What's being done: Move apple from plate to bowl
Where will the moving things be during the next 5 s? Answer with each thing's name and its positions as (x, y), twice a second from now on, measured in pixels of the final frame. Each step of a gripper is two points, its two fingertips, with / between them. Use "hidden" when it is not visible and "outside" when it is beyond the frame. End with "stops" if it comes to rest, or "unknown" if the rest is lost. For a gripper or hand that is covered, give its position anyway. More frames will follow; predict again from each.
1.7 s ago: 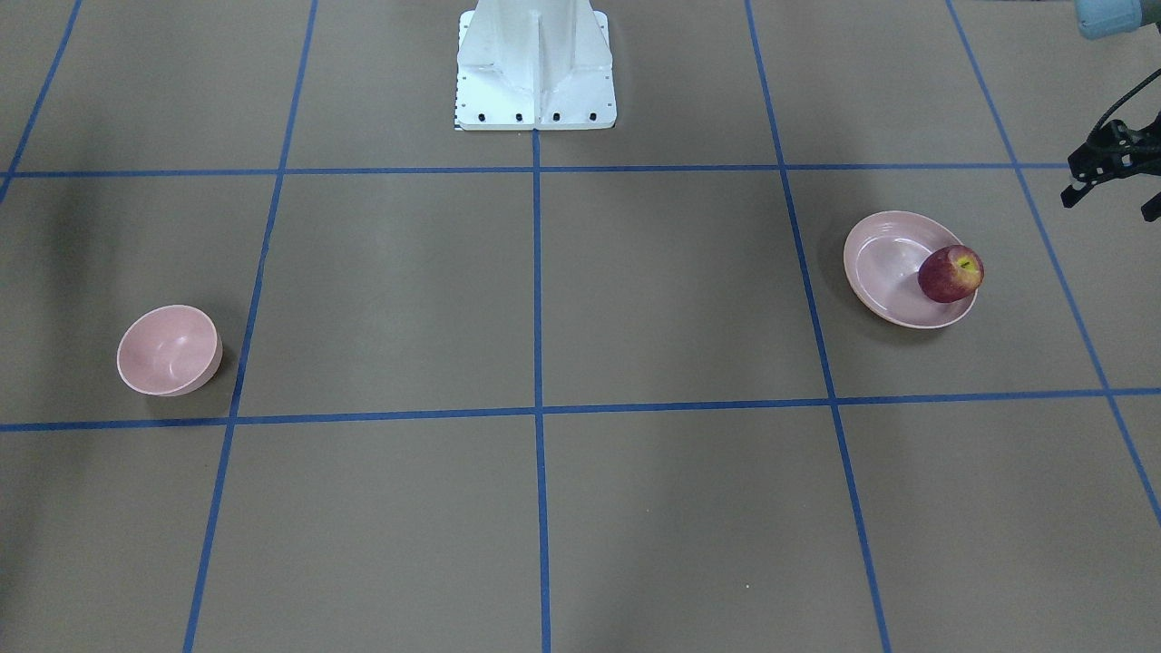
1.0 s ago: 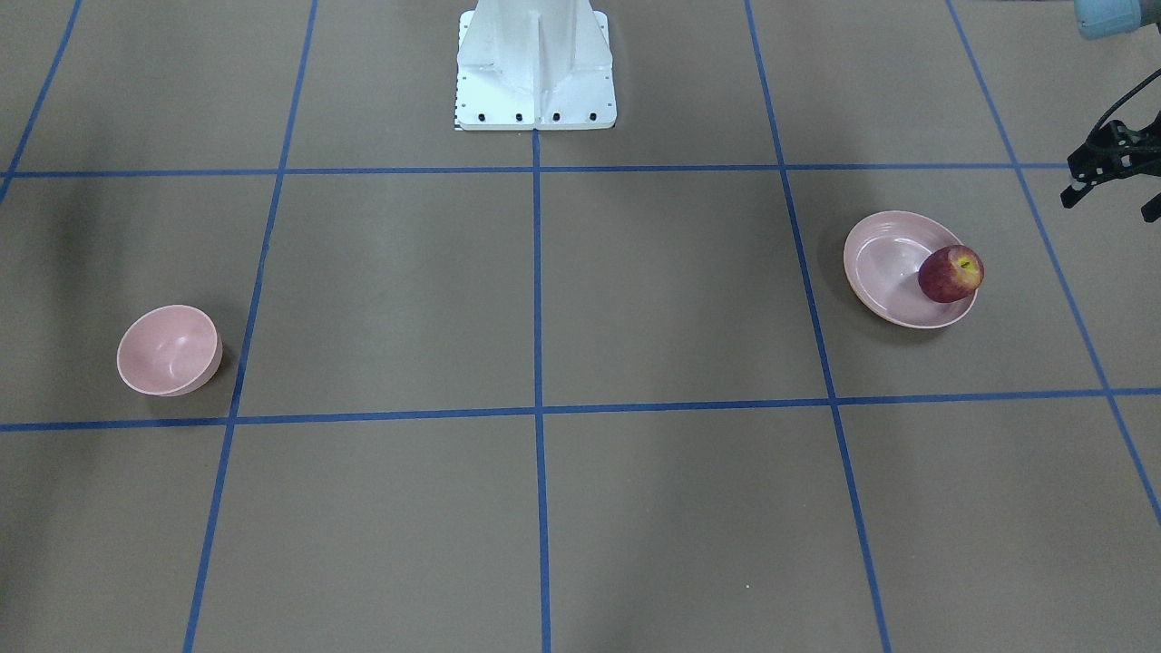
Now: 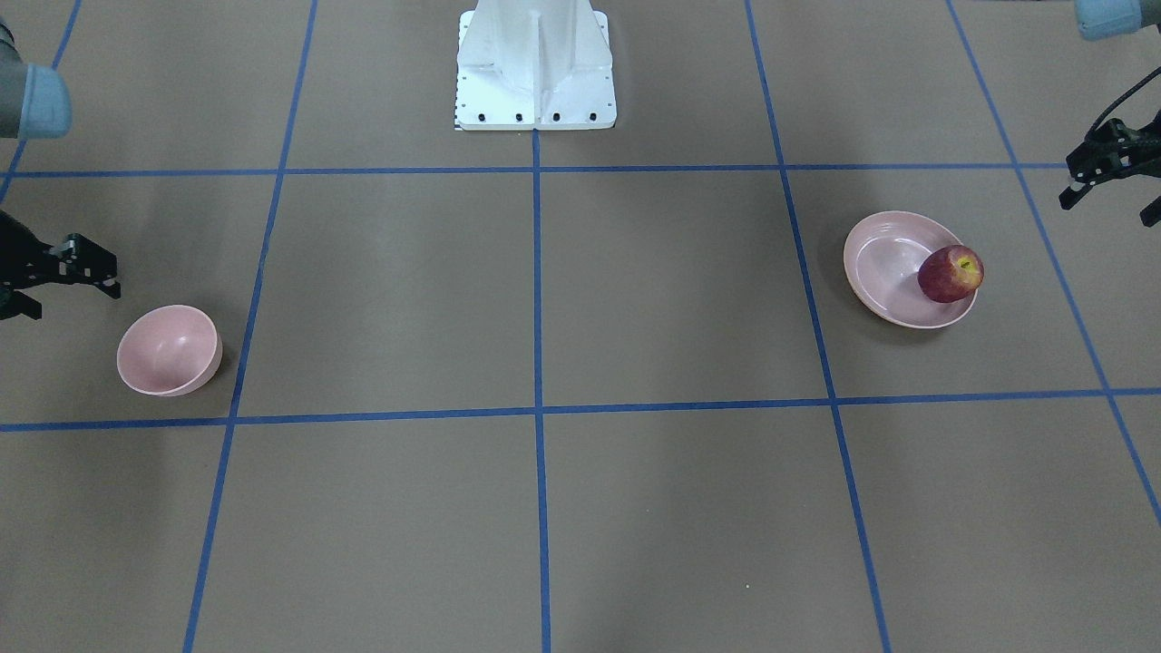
small pink bowl: (171, 350) (171, 350) (211, 348) (258, 345) (304, 342) (402, 350) (518, 362) (542, 366) stops
robot's left gripper: (1141, 222)/(1066, 206) (1140, 221)/(1065, 204) (1140, 220)/(1064, 202) (1140, 219)/(1064, 202) (1140, 219)/(1064, 201) (1141, 219)/(1065, 202) (1143, 221)/(1067, 205) (1144, 223)/(1068, 206) (1144, 222)/(1069, 207) (1142, 230)/(1070, 220) (1068, 248)/(1003, 244)
robot's right gripper: (124, 292)/(53, 311) (160, 329)/(93, 338) (159, 344)/(107, 347) (149, 341)/(143, 341) (233, 341)/(231, 341) (447, 353)/(444, 352) (509, 358)/(507, 357) (509, 358)/(506, 357) (520, 359)/(494, 352) (382, 312)/(319, 300) (126, 252)/(54, 252)

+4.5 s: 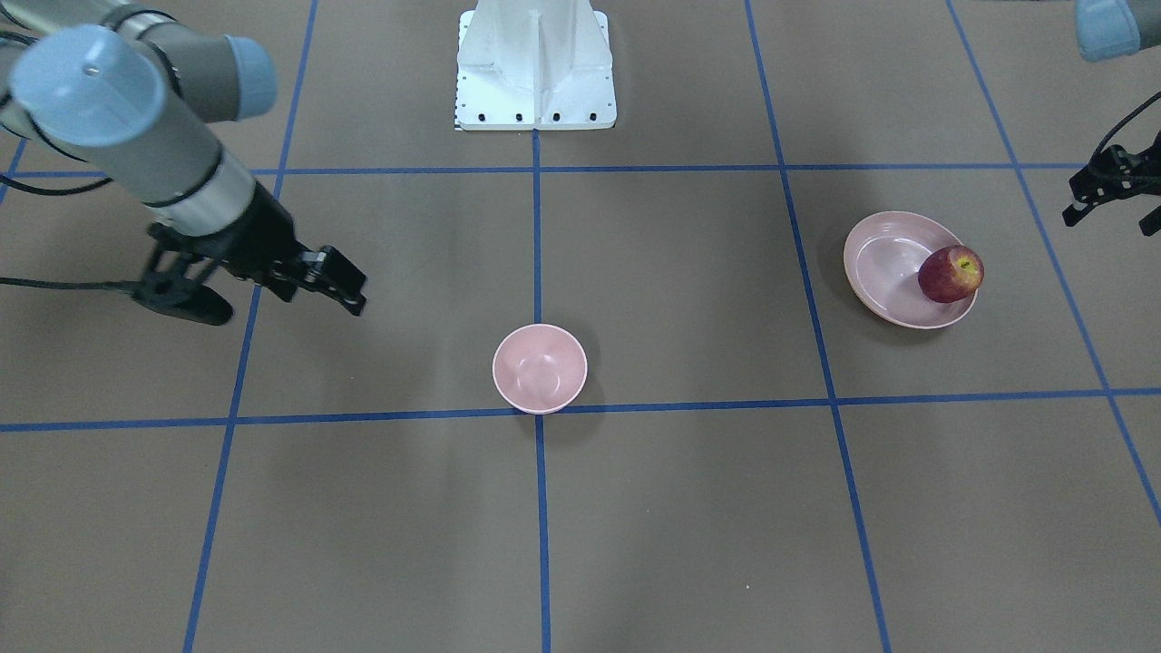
red apple: (951, 274) (951, 274) (952, 275) (954, 276) (955, 277) (895, 272) (815, 264) (719, 269) (570, 325) (542, 357) (539, 361)
robot's left gripper: (1139, 231)/(1067, 221) (1062, 250)/(998, 246) (1001, 271)/(944, 270) (989, 274)/(933, 273) (986, 276)/(929, 275) (980, 278)/(930, 278) (936, 255)/(884, 254) (738, 260)/(680, 267) (603, 316)/(544, 328) (572, 353)/(513, 366) (568, 354)/(510, 366)
robot's right gripper: (364, 307)/(301, 296) (113, 249)/(41, 250) (58, 235)/outside stops

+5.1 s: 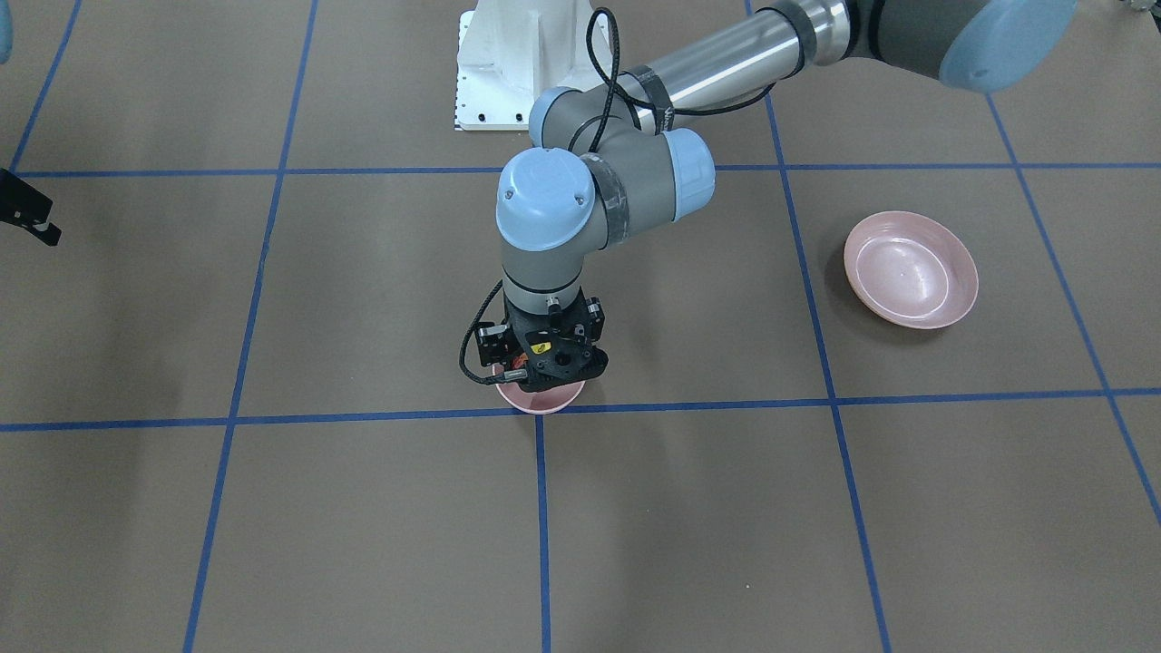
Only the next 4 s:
robot's left gripper: (568, 354)/(510, 366) (569, 353)/(504, 366) (629, 328)/(562, 336) (866, 261)/(795, 253) (1082, 254)/(1011, 236) (1142, 259)/(1070, 241) (1145, 259)/(1073, 240) (1148, 251)/(1078, 244) (1147, 244)/(1080, 239)
robot's right gripper: (63, 237)/outside (62, 240)/outside (62, 243)/outside (61, 247)/outside (20, 249)/outside outside stops

